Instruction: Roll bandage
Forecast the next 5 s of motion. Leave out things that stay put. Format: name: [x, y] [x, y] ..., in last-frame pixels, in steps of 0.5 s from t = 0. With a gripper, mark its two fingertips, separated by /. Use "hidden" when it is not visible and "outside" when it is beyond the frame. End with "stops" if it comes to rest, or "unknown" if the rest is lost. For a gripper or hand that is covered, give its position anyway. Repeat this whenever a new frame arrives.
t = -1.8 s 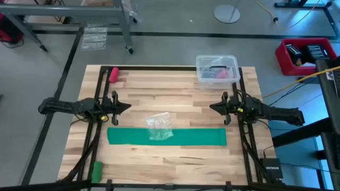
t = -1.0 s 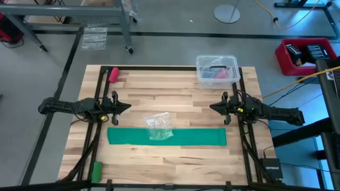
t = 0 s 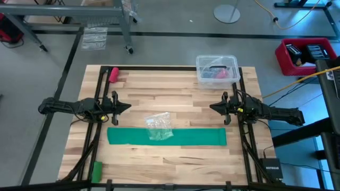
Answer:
clear plastic bag: [159, 126] [159, 126] [159, 126] [159, 126] [159, 126] [159, 126] [159, 126] [159, 125] [161, 118] [164, 107] [163, 101]
robot's left gripper: [132, 106]/[132, 106] [127, 100]/[127, 100] [129, 95]/[129, 95] [148, 104]/[148, 104] [152, 115]/[152, 115] [153, 114]/[155, 118] [159, 116]/[161, 121] [150, 119]/[153, 124] [153, 111]/[156, 115] [153, 96]/[157, 99] [155, 98]/[158, 102]
robot's right gripper: [209, 107]/[209, 106] [210, 106]/[210, 105] [212, 99]/[212, 98] [211, 100]/[211, 99] [211, 99]/[211, 98] [211, 99]/[211, 98] stops

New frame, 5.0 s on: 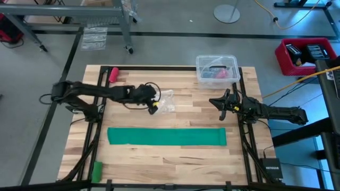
robot's left gripper: [155, 98]/[158, 102] [159, 108]/[161, 113] [159, 109]/[160, 114] [159, 109]/[160, 114] [163, 108]/[164, 114] [169, 122]/[169, 127] [179, 131]/[179, 137] [167, 132]/[166, 137] [170, 130]/[170, 136] [182, 129]/[182, 135] [192, 131]/[192, 136]
robot's right gripper: [209, 101]/[209, 100] [211, 106]/[211, 105] [205, 108]/[205, 107] [201, 105]/[202, 104] [202, 106]/[202, 105] [204, 117]/[203, 116] [205, 119]/[205, 118] [200, 122]/[200, 121] [206, 126]/[206, 125] [207, 123]/[207, 122] [217, 128]/[217, 127]

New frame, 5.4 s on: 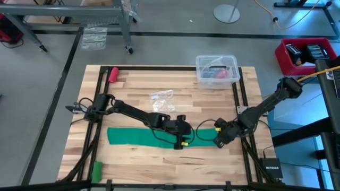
robot's left gripper: [189, 132]/[189, 138] [186, 131]/[186, 137] [189, 121]/[189, 126] [197, 113]/[198, 117] [199, 115]/[200, 119] [198, 115]/[199, 119] [200, 122]/[200, 125] [200, 122]/[200, 126] [197, 128]/[197, 131] stops
robot's right gripper: [219, 139]/[219, 139] [214, 136]/[214, 136] [205, 128]/[206, 127] [208, 132]/[208, 131] [205, 131]/[205, 130] [204, 131]/[204, 130] [204, 131]/[205, 130] [203, 132]/[204, 131] [203, 133]/[203, 132] [207, 139]/[208, 138] [212, 139]/[212, 138]

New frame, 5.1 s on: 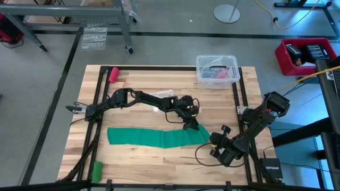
green bandage: [159, 137] [159, 137] [159, 137] [159, 136] [159, 134] [159, 132] [162, 135] [171, 120] [173, 121] [173, 125] [173, 125]
robot's left gripper: [198, 127]/[198, 130] [199, 126]/[199, 129] [199, 128]/[199, 128] [200, 128]/[200, 128] [199, 115]/[199, 115] [186, 118]/[186, 118] [176, 125]/[176, 126] [173, 101]/[173, 102] [172, 108]/[172, 109] [171, 111]/[171, 112] [172, 111]/[172, 112]
robot's right gripper: [211, 138]/[211, 137] [210, 136]/[210, 135] [210, 136]/[210, 135] [215, 139]/[215, 138] [207, 138]/[207, 137] [202, 141]/[204, 138] [195, 155]/[198, 146] [190, 140]/[193, 130] [203, 128]/[205, 117] [187, 133]/[188, 122] [179, 131]/[181, 121]

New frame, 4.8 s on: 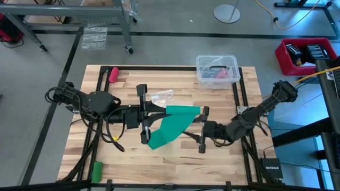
green bandage: [173, 125] [173, 125] [174, 124] [177, 120] [176, 119] [176, 117] [183, 122] [191, 131] [194, 136] [197, 131] [200, 126]
robot's left gripper: [172, 111]/[172, 111] [172, 112]/[172, 113] [171, 111]/[171, 112] [169, 97]/[169, 98] [155, 83]/[156, 84] [159, 78]/[159, 79] [162, 78]/[163, 78] [167, 91]/[167, 92] [169, 106]/[169, 107] [166, 105]/[166, 106] [172, 121]/[172, 121]
robot's right gripper: [182, 134]/[183, 124] [174, 131]/[176, 121] [175, 127]/[175, 126] [183, 143]/[183, 143] [187, 145]/[187, 145] [186, 154]/[186, 154] [195, 166]/[195, 166] [201, 164]/[201, 164] [206, 150]/[206, 150] [206, 148]/[206, 148] [221, 114]/[221, 113]

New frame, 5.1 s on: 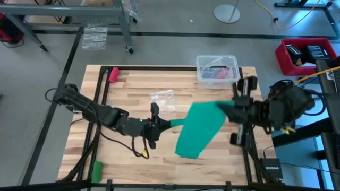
green bandage: [201, 125] [194, 102] [190, 97] [187, 101] [186, 97] [185, 96] [185, 97] [184, 99] [187, 103] stops
robot's left gripper: [173, 125]/[173, 125] [175, 132]/[175, 133] [175, 133]/[175, 134] [177, 134]/[177, 135] [175, 134]/[175, 134] [173, 133]/[173, 134] [173, 133]/[173, 134] [173, 130]/[173, 131] stops
robot's right gripper: [219, 102]/[219, 102] [204, 60]/[205, 59] [186, 61]/[192, 53] [179, 71]/[184, 64] [178, 68]/[182, 60] [179, 70]/[184, 65] [176, 68]/[181, 61] [181, 68]/[186, 62] [187, 67]/[194, 60] [186, 77]/[191, 68] [181, 78]/[186, 72]

